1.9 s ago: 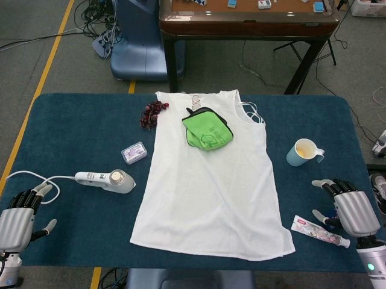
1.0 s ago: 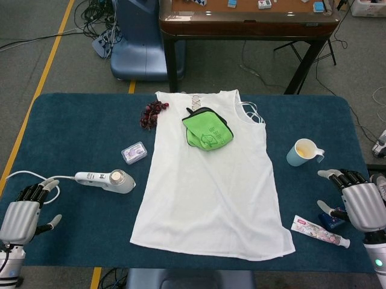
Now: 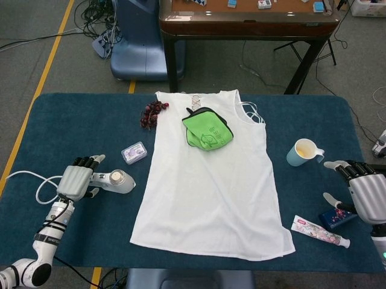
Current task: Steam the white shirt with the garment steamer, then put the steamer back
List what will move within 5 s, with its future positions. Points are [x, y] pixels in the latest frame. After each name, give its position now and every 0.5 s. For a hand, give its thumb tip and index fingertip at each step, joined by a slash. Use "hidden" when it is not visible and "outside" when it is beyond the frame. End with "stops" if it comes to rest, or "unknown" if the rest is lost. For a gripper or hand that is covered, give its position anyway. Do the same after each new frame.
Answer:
white handheld garment steamer: [107, 181] [107, 181] [107, 180] [109, 179] [112, 178] [117, 179] [129, 183] [154, 187] [169, 188] [175, 185] [179, 179]
left robot hand: [98, 189]/[104, 156] [97, 186]/[103, 158] [98, 184]/[102, 164] [102, 182]/[104, 169] [105, 182]/[106, 169] [109, 183]/[110, 169] [122, 186]/[122, 172] [144, 189]/[146, 174] [161, 189]/[162, 174] [167, 185]/[169, 171] [171, 179]/[173, 166]
right robot hand: [324, 194]/[324, 164] [327, 195]/[328, 165] [329, 195]/[331, 165] [330, 196]/[331, 166] [327, 196]/[328, 167] [315, 200]/[313, 172] [297, 204]/[284, 184] [277, 216]/[258, 199] [266, 221]/[247, 206] [262, 224]/[244, 209] [259, 226]/[244, 210]

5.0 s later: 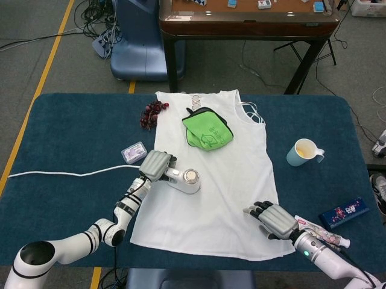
white handheld garment steamer: [179, 179] [180, 184] [177, 199] [173, 195] [165, 178] [167, 175] [173, 187] [182, 199] [186, 201] [178, 187] [173, 182]
left robot hand: [171, 179]/[173, 166] [172, 184]/[174, 171] [169, 199]/[173, 185] [165, 194]/[169, 181] [157, 177]/[160, 164] [160, 175]/[161, 161] [166, 187]/[168, 173] [174, 198]/[177, 185] [178, 200]/[181, 187] [169, 187]/[172, 174] [164, 183]/[166, 169]
right robot hand: [259, 226]/[244, 210] [259, 226]/[243, 211] [261, 231]/[244, 214] [261, 232]/[245, 215] [261, 232]/[245, 215] [261, 231]/[245, 214] [262, 233]/[245, 216] stops

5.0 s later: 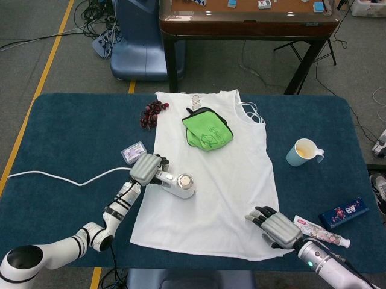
white handheld garment steamer: [173, 182] [173, 194] [173, 185] [169, 183] [172, 192] [176, 183] [191, 184] [197, 185] [185, 180] [172, 179] [154, 178]
left robot hand: [164, 183]/[166, 169] [165, 194]/[167, 180] [164, 185]/[166, 171] [160, 184]/[162, 170] [164, 191]/[167, 177] [169, 183]/[171, 169] [183, 183]/[185, 170] [189, 185]/[192, 172] [176, 181]/[179, 167] [164, 180]/[166, 166] [146, 179]/[148, 165]
right robot hand: [262, 235]/[245, 217] [261, 240]/[243, 213] [262, 245]/[243, 214] [264, 251]/[245, 220] [266, 255]/[246, 224] [266, 255]/[246, 224] [266, 254]/[246, 223] [267, 255]/[247, 223] [265, 255]/[245, 223] [263, 254]/[243, 222] [262, 246]/[242, 213]

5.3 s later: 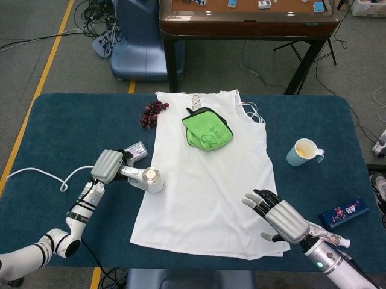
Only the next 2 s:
white handheld garment steamer: [139, 178] [118, 178] [111, 181] [106, 183] [103, 185]
left robot hand: [130, 179]/[131, 164] [110, 179]/[110, 165] [102, 182]/[107, 166] [96, 186]/[103, 153] [91, 190]/[94, 152]
right robot hand: [261, 234]/[242, 200] [264, 225]/[248, 190] [266, 226]/[250, 191] [268, 223]/[253, 187] [274, 218]/[261, 181]

